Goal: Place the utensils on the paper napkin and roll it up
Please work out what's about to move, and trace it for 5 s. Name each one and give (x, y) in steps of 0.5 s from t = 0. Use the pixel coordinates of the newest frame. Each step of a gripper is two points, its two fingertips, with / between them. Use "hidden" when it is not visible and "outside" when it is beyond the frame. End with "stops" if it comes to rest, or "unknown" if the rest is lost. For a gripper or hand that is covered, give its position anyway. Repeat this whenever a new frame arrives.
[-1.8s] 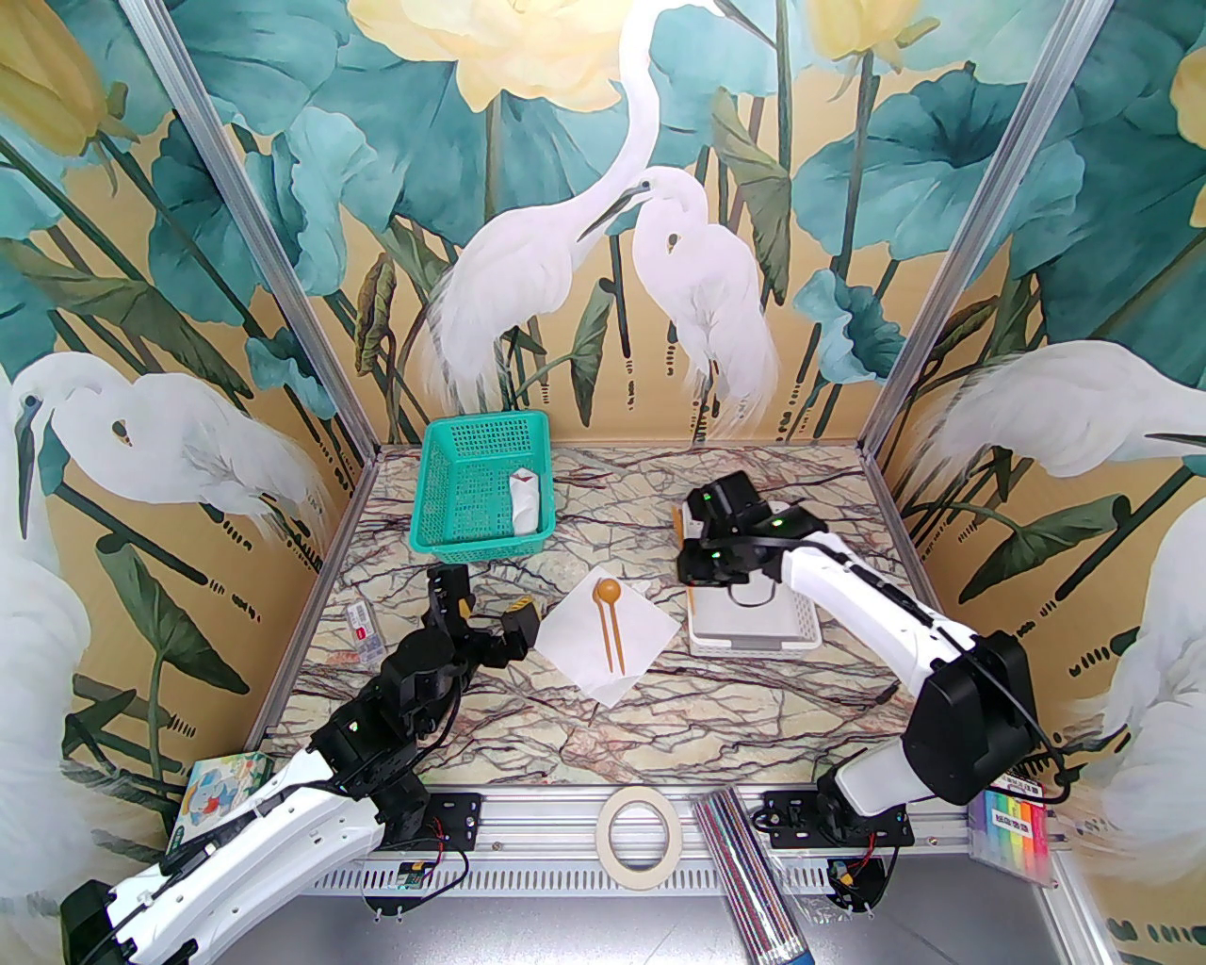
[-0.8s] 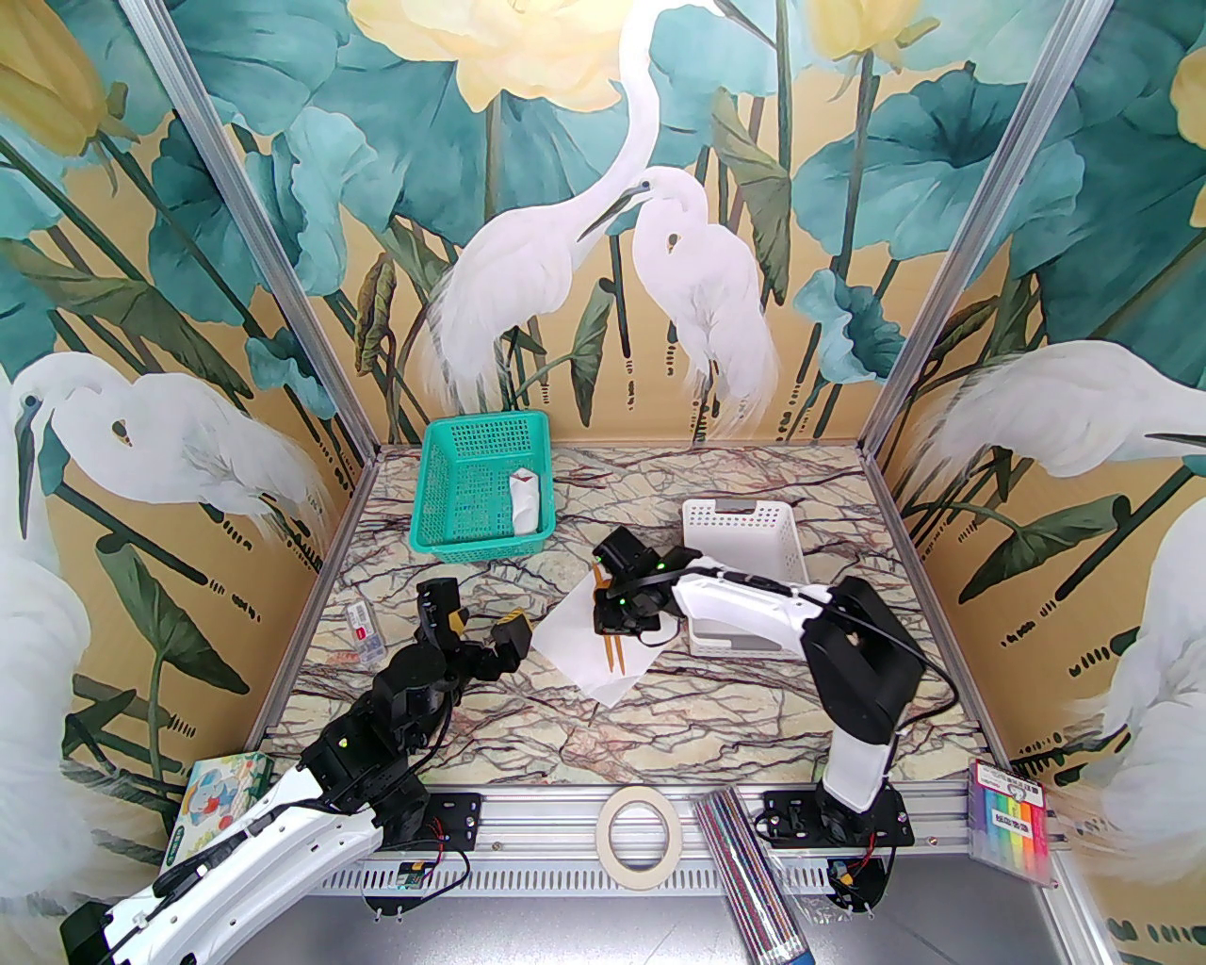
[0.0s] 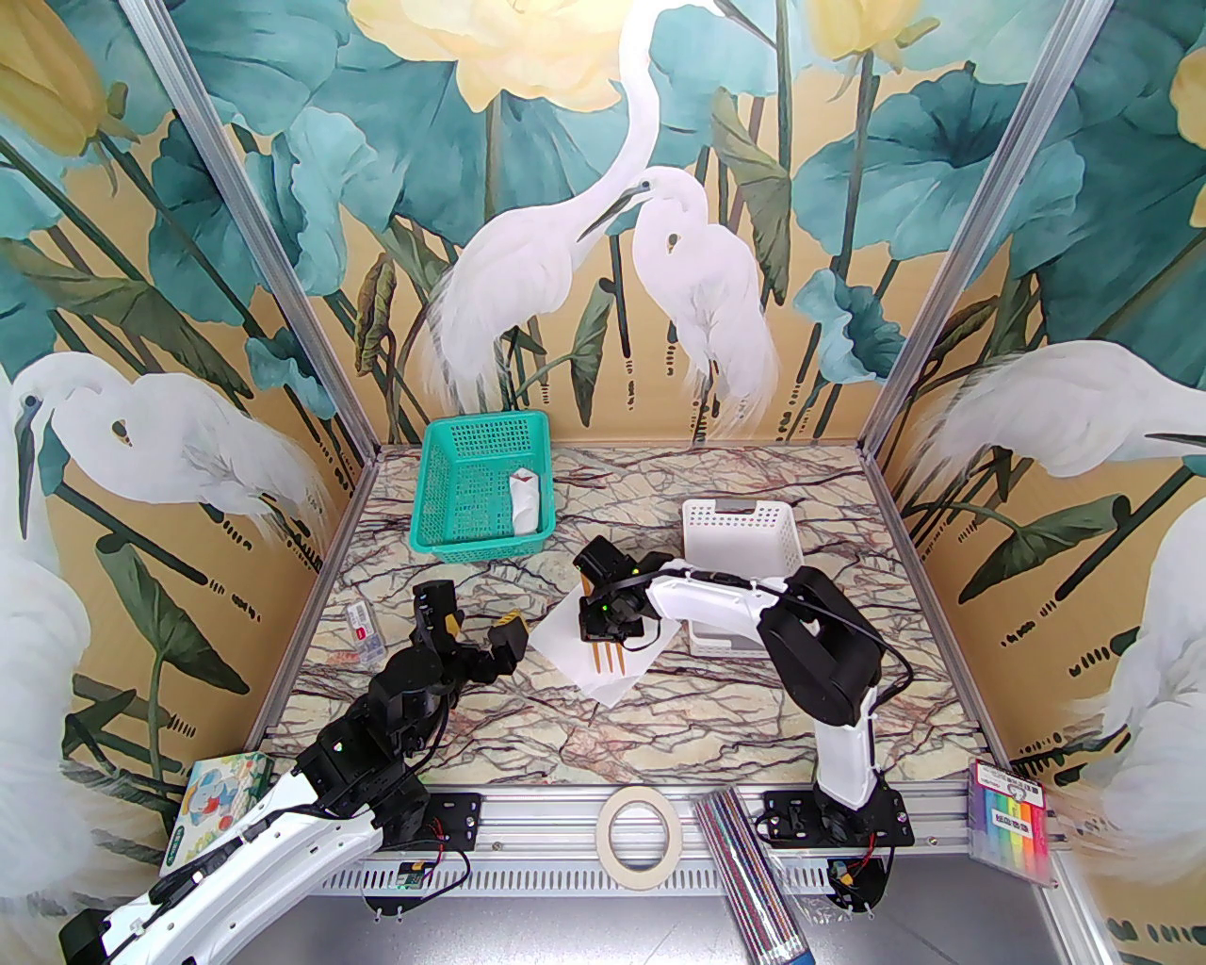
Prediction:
white plastic basket: (746, 577) (746, 577) (746, 577) (746, 577) (761, 574) (781, 568) (789, 566) stops
left gripper: (454, 611)/(514, 614) (454, 611)/(514, 614) (452, 611)/(513, 616) (496, 596)/(546, 628) (552, 630)/(581, 677) (582, 671)/(602, 714) (597, 689)/(613, 728) (607, 691)/(620, 723) (610, 696)/(617, 713) (608, 692)/(612, 698) (603, 676)/(607, 682)
right gripper: (588, 633)/(596, 635) (584, 633)/(599, 635) (582, 628)/(597, 629) (610, 594)/(620, 603) (652, 600)/(661, 608) (684, 593)/(691, 603) (702, 581)/(707, 592) (723, 568)/(727, 579) (729, 567)/(733, 578) (723, 575)/(725, 587) (710, 594)/(712, 605)

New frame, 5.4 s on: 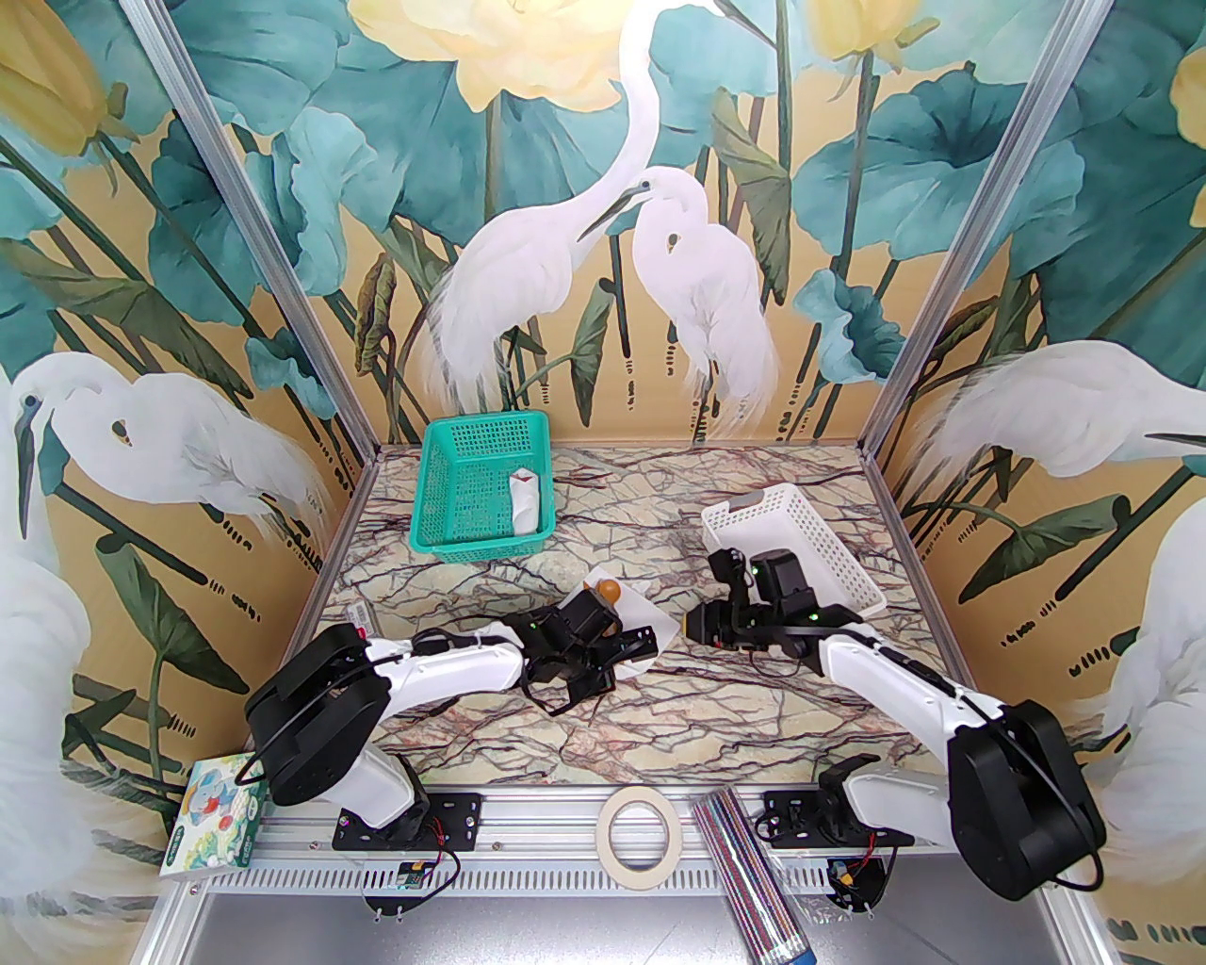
left gripper: (597, 658)/(601, 663) (596, 652)/(599, 658) (601, 646)/(605, 652) (603, 646)/(607, 652) (603, 646)/(607, 652) (602, 646)/(606, 652) (601, 646)/(605, 652) (598, 645)/(605, 655) (594, 635)/(622, 671) (589, 649)/(614, 680) (591, 664)/(611, 688)
right gripper: (688, 624)/(690, 637) (669, 641)/(661, 658) (662, 644)/(651, 665) (656, 649)/(645, 670) (649, 647)/(638, 667) (644, 648)/(635, 665) stops

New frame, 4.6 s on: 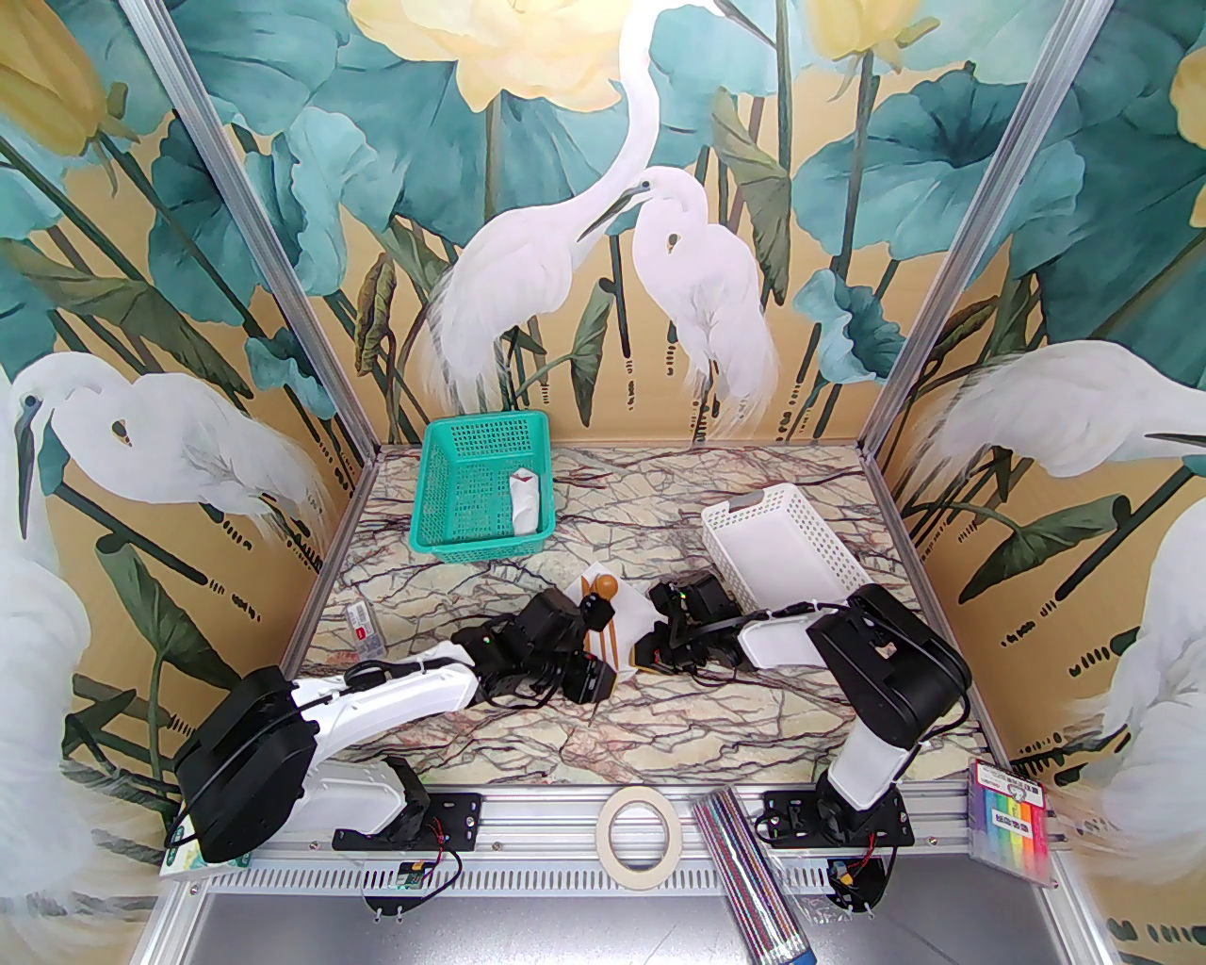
left gripper: (588, 652)/(612, 682) (592, 668)/(611, 690) (596, 683)/(609, 698) (606, 669)/(615, 677) (608, 659)/(615, 666) (606, 657)/(614, 664) (605, 654)/(612, 662) (603, 652)/(610, 660) (599, 658)/(607, 665) stops

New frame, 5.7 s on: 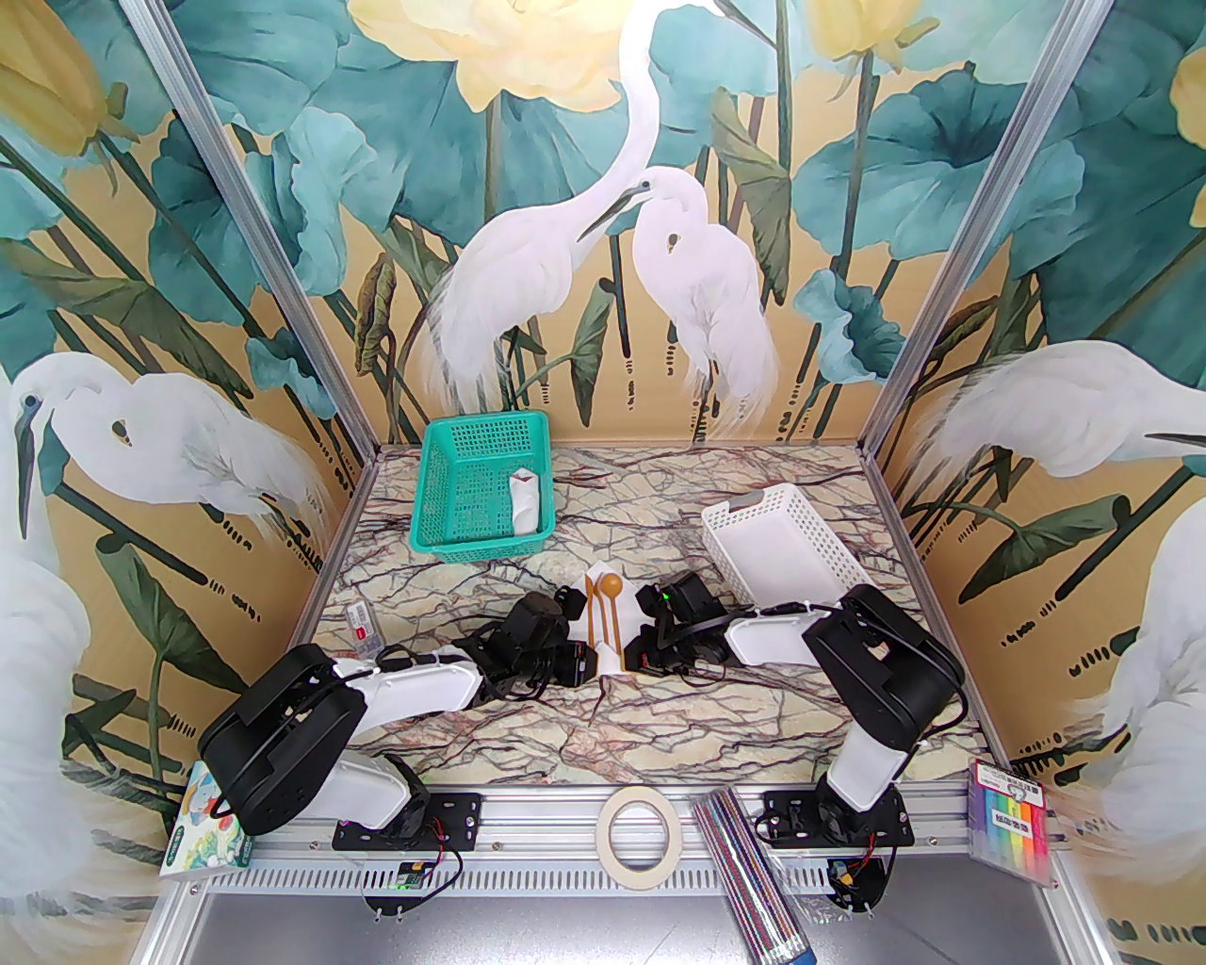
right gripper: (629, 656)/(626, 667) (629, 656)/(626, 667) (629, 656)/(626, 667) (631, 652)/(629, 665) (634, 624)/(641, 638) (636, 608)/(650, 623) (630, 609)/(650, 625) (619, 609)/(646, 630) (617, 610)/(649, 636) (628, 597)/(661, 625) (634, 588)/(666, 613)

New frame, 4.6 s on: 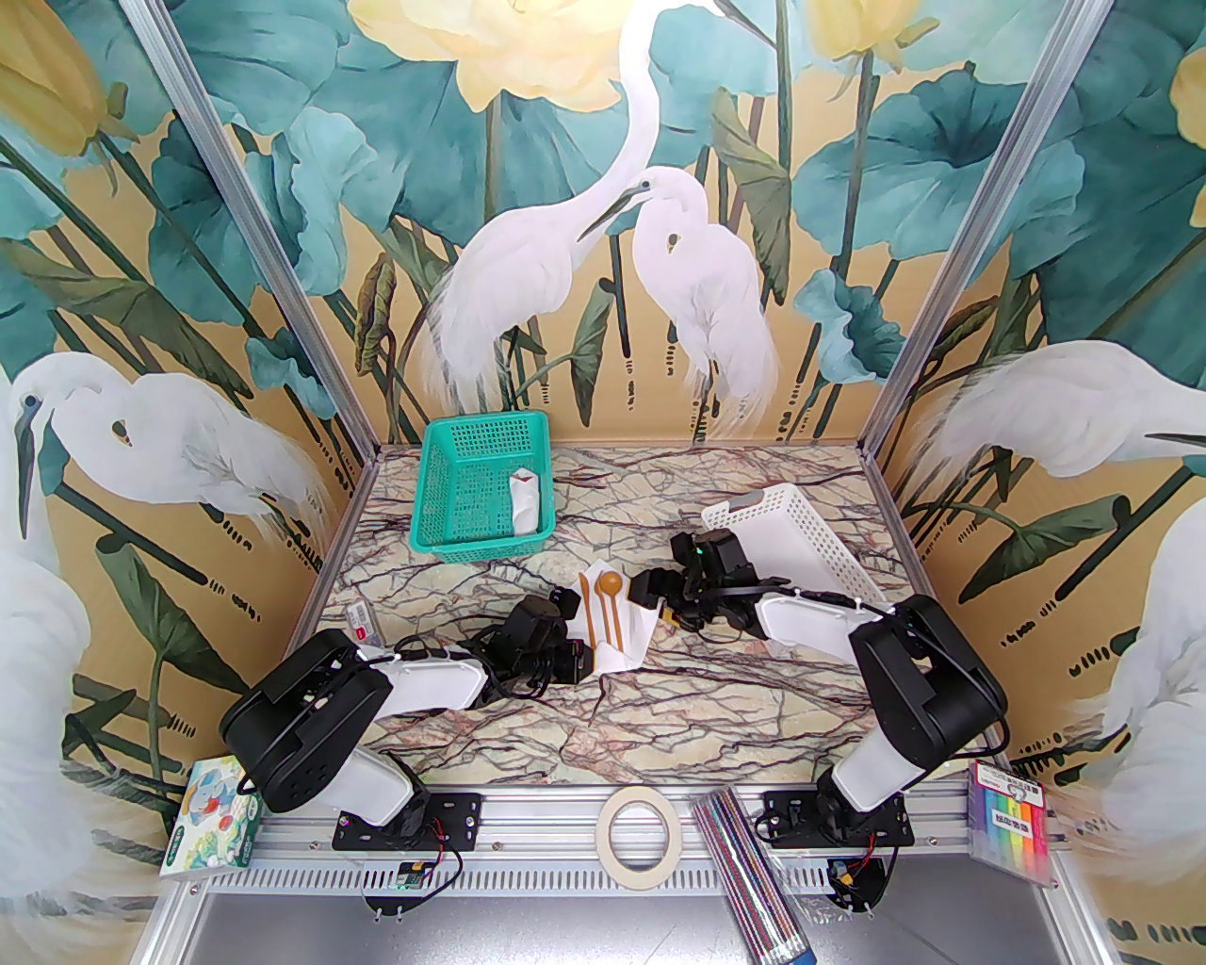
left gripper: (586, 648)/(592, 656) (586, 648)/(592, 656) (586, 648)/(592, 656) (586, 648)/(592, 656) (586, 648)/(592, 656) (586, 648)/(592, 656) (588, 648)/(593, 656) (577, 638)/(583, 646) (561, 624)/(566, 633) (552, 613)/(558, 622) (554, 612)/(560, 622)
right gripper: (631, 594)/(663, 622) (635, 586)/(667, 611) (635, 598)/(650, 613) (619, 609)/(626, 619) (599, 613)/(604, 622) (589, 614)/(595, 623) (583, 617)/(589, 627) stops

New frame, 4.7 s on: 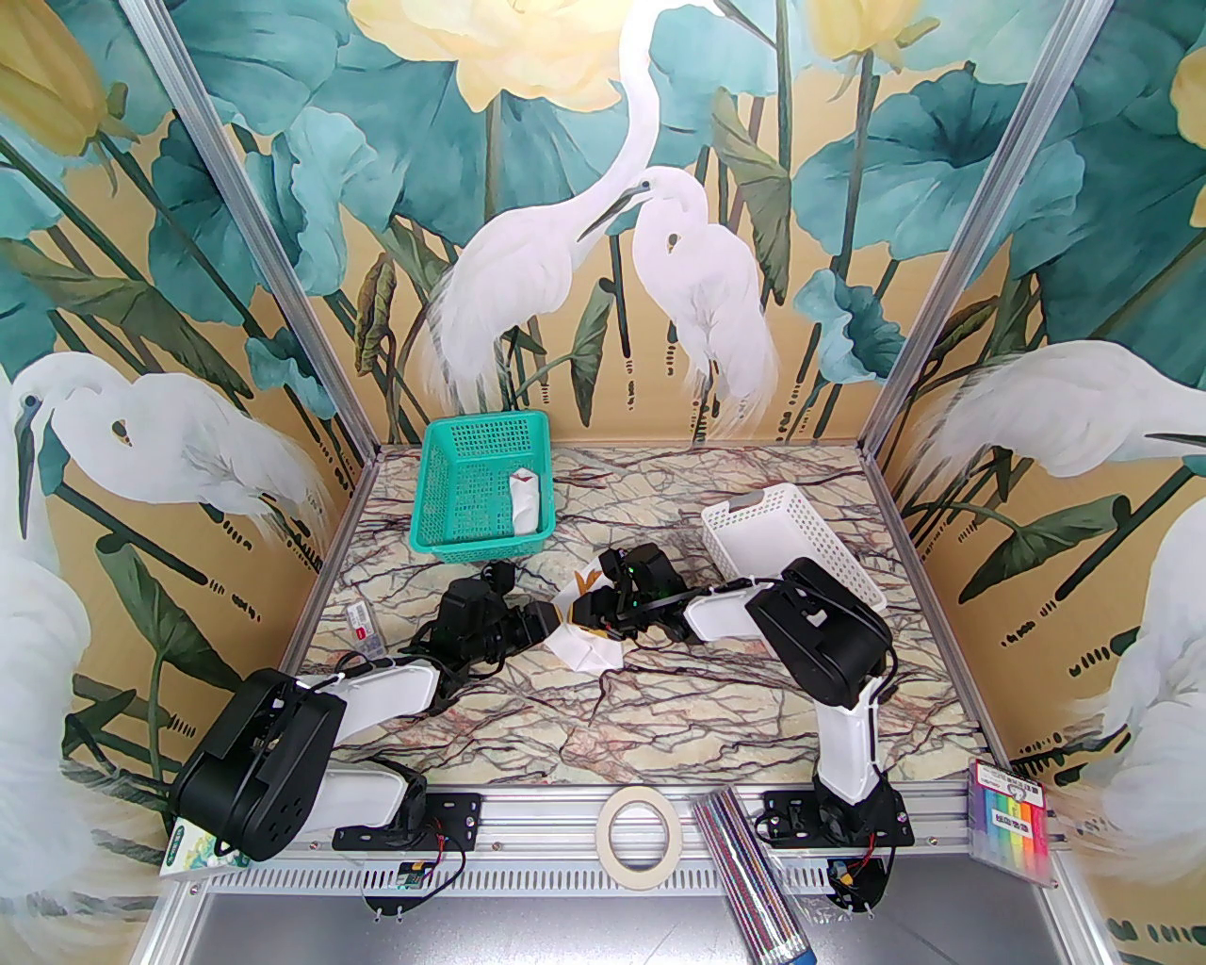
right gripper: (573, 613)/(579, 622) (579, 616)/(584, 626) (579, 616)/(584, 626) (578, 615)/(583, 625) (580, 611)/(586, 620) (592, 597)/(600, 609) (585, 607)/(594, 619) (569, 618)/(579, 629) stops

